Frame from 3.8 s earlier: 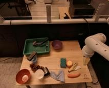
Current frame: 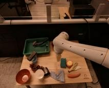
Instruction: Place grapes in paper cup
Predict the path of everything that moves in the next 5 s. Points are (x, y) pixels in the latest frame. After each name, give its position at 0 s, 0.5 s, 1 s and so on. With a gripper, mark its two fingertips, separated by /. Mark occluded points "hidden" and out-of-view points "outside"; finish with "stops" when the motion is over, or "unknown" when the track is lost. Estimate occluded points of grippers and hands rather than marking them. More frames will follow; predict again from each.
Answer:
robot's right gripper: (57, 60)/(54, 49) (56, 60)/(53, 49) (54, 60)/(51, 49) (51, 60)/(48, 49) (48, 61)/(45, 50) (46, 62)/(42, 51) (43, 62)/(40, 51) (40, 63)/(36, 52) (38, 64)/(35, 53) (38, 63)/(35, 55) (37, 60)/(36, 59)

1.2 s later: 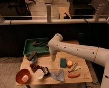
robot's right gripper: (52, 60)/(49, 49) (50, 61)/(47, 50) (48, 61)/(44, 50) (45, 62)/(42, 51) (42, 62)/(38, 51) (40, 63)/(36, 52) (38, 64)/(34, 53) (37, 62)/(35, 57) (37, 60)/(37, 59) (35, 66)/(29, 60) (36, 68)/(26, 62)

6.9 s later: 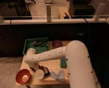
bunch of dark red grapes: (36, 68) (36, 67) (36, 65) (36, 63) (35, 62) (34, 61) (34, 62) (34, 65) (35, 68) (36, 69) (36, 71)
robot's right gripper: (36, 70)/(28, 66) (33, 69)/(31, 67) (33, 65)/(32, 65) (32, 63)/(31, 62) (31, 62)/(31, 61) (31, 60)/(31, 59) (31, 60)/(31, 59) (31, 64)/(31, 63) (32, 66)/(32, 65) (33, 68)/(32, 67) (34, 70)/(34, 69)

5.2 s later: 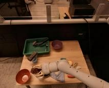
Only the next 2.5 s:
bunch of dark red grapes: (37, 71) (37, 71) (35, 70) (34, 68) (33, 67) (33, 67)
white paper cup: (40, 75) (40, 75) (39, 74) (37, 73) (36, 72) (36, 72)
robot's right gripper: (34, 71)/(33, 68) (34, 75)/(33, 64) (35, 77)/(33, 62) (35, 77)/(32, 62) stops

